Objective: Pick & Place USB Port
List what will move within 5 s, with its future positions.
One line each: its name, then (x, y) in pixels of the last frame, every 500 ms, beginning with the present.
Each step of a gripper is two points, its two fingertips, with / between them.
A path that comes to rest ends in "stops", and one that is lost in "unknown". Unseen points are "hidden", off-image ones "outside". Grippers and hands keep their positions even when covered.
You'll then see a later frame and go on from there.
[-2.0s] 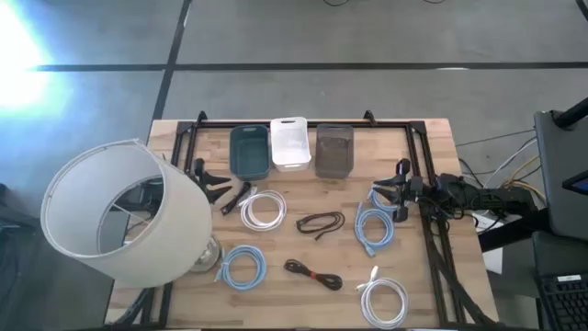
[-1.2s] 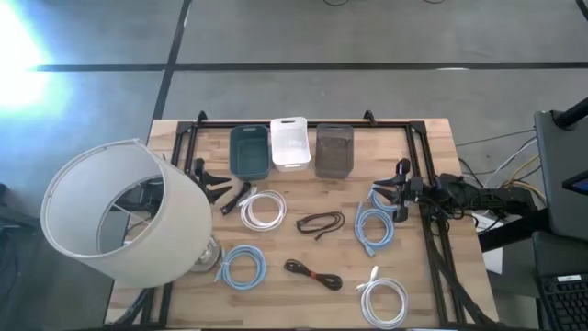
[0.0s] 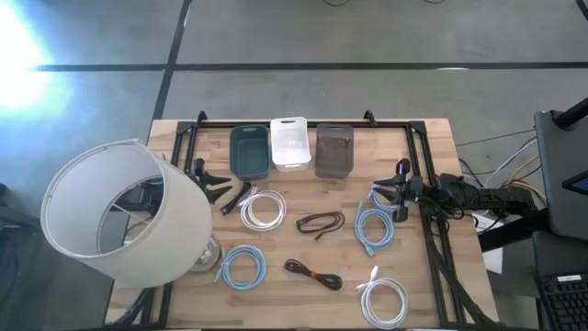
robot's left gripper: (232, 181)/(233, 187) (232, 181)/(233, 187) (232, 181)/(233, 187) (232, 181)/(233, 187) (232, 181)/(233, 187) (233, 186)/(234, 192) (233, 186)/(234, 192) (231, 177)/(232, 182) (217, 155)/(221, 159) (223, 157)/(226, 162) (231, 183)/(234, 187)
robot's right gripper: (373, 188)/(373, 184) (373, 188)/(373, 184) (373, 188)/(373, 183) (373, 188)/(373, 184) (373, 188)/(373, 183) (373, 188)/(373, 184) (374, 187)/(374, 183) (380, 171)/(381, 169) (380, 170)/(383, 162) (371, 154)/(377, 145) (347, 140)/(354, 132)

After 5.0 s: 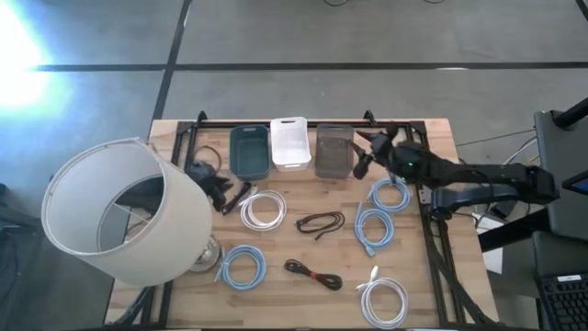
small black cable bundle: (236, 198) (236, 198) (236, 198) (236, 198) (237, 198) (247, 185) (250, 160) (248, 148) (248, 152) (248, 154) hidden
robot's left gripper: (231, 183)/(234, 187) (228, 199)/(231, 203) (232, 199)/(235, 203) (227, 201)/(230, 205) (230, 201)/(230, 201) (244, 187)/(244, 187) (245, 157)/(246, 157) (246, 154)/(247, 154) (245, 151)/(250, 152) (256, 143)/(261, 147) (260, 151)/(265, 155)
robot's right gripper: (347, 140)/(354, 132) (330, 139)/(335, 133) (329, 138)/(333, 133) (329, 139)/(333, 133) (329, 139)/(333, 133) (329, 140)/(334, 134) (329, 139)/(333, 134) (329, 138)/(333, 133) (326, 145)/(329, 139) (321, 185)/(322, 175) (324, 219)/(323, 210)

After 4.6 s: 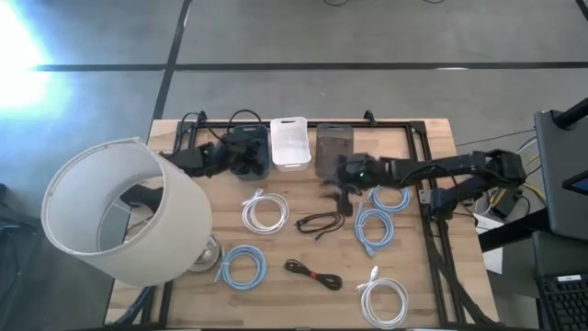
loosely coiled black cable: (321, 223) (321, 223) (321, 223) (314, 219) (305, 212) (300, 203) (300, 203) (300, 204) (300, 204) (299, 201) (296, 196)
table lamp with white shade: (130, 213) (130, 213) (130, 213) (130, 213) (130, 213) (131, 215) (133, 222) (129, 225) stops
robot's left gripper: (257, 146)/(262, 149) (260, 151)/(265, 155) (262, 150)/(267, 154) (262, 149)/(267, 153) (289, 171)/(291, 177) (295, 186)/(296, 192) (300, 192)/(301, 198) (297, 190)/(298, 196) (297, 193)/(297, 194) (295, 191)/(296, 192) (293, 186)/(294, 187)
robot's right gripper: (320, 199)/(320, 189) (324, 220)/(323, 211) (325, 217)/(325, 209) (322, 211)/(322, 211) (308, 202)/(308, 202) (304, 194)/(304, 194) (305, 195)/(305, 194) (304, 197)/(304, 197) (304, 197)/(304, 196) (305, 195)/(306, 188) (300, 198)/(300, 189)

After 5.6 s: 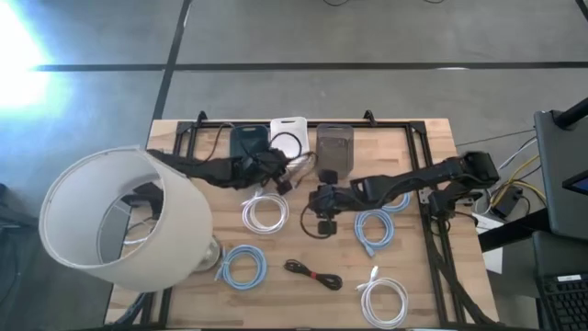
loosely coiled black cable: (296, 168) (263, 145) (252, 145) (252, 149) stops
black cable with red tie: (313, 275) (313, 275) (313, 275) (313, 275) (313, 275) (313, 275) (313, 275) (313, 274) (313, 272) (312, 266) (308, 243)
robot's left gripper: (288, 157)/(289, 158) (250, 136)/(251, 136) (240, 145)/(240, 146) (246, 148)/(247, 149) (244, 147)/(249, 151) (249, 137)/(255, 142) (257, 135)/(262, 141) (259, 141)/(264, 147) (259, 141)/(264, 147) (275, 167)/(277, 174) (289, 202)/(287, 209)
robot's right gripper: (310, 206)/(311, 198) (316, 206)/(316, 199) (316, 206)/(316, 199) (315, 206)/(315, 199) (315, 207)/(315, 199) (315, 220)/(315, 214) (323, 259)/(323, 254) (323, 283)/(322, 276) (322, 280)/(322, 275) (323, 263)/(323, 262) (316, 231)/(316, 230)

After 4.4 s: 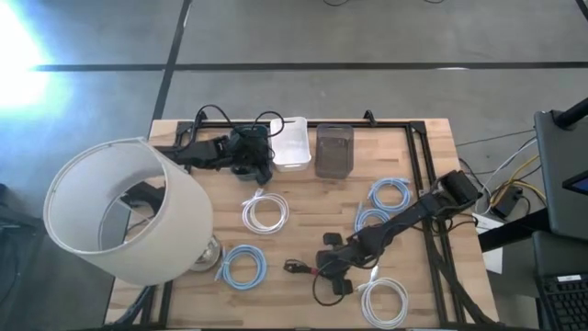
black cable with red tie: (313, 271) (309, 247) (304, 223) (304, 223) (306, 220) (305, 200) (292, 162) (254, 145) (256, 149) stops
table lamp with white shade: (132, 211) (134, 218) (135, 224) (127, 231) (125, 233) (126, 231) (128, 224) (132, 211) stops
robot's left gripper: (269, 156)/(273, 162) (287, 198)/(286, 205) (293, 211)/(292, 219) (294, 219)/(293, 226) (295, 218)/(295, 219) (298, 210)/(298, 211) (272, 150)/(273, 151) (241, 150)/(243, 150) (249, 155)/(250, 156) (255, 155)/(257, 156) (248, 150)/(253, 154)
robot's right gripper: (323, 270)/(323, 269) (317, 235)/(317, 234) (314, 227)/(314, 226) (314, 227)/(314, 226) (313, 227)/(313, 225) (326, 219)/(326, 212) (337, 193)/(341, 183) (339, 196)/(343, 186) (338, 201)/(341, 192) stops

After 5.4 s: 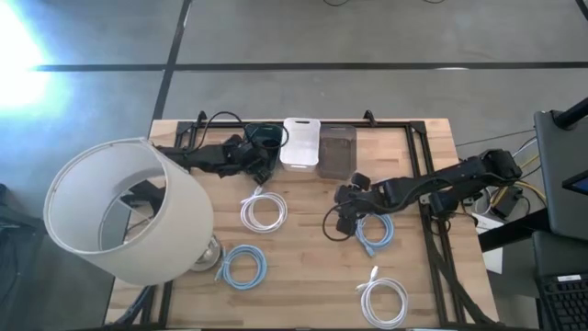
coiled blue cable: (374, 229) (373, 229) (373, 230) (359, 227) (350, 212) (347, 178) (344, 145) (342, 138) stops
robot's left gripper: (256, 153)/(260, 158) (283, 174)/(285, 180) stops
robot's right gripper: (336, 209)/(339, 200) (354, 220)/(361, 215) (352, 228)/(360, 226) (351, 228)/(354, 227) (325, 226)/(326, 225) (328, 162)/(330, 161) (329, 150)/(331, 148) (328, 151)/(329, 149) (330, 147)/(335, 142) (354, 161)/(360, 155) (368, 209)/(373, 204)

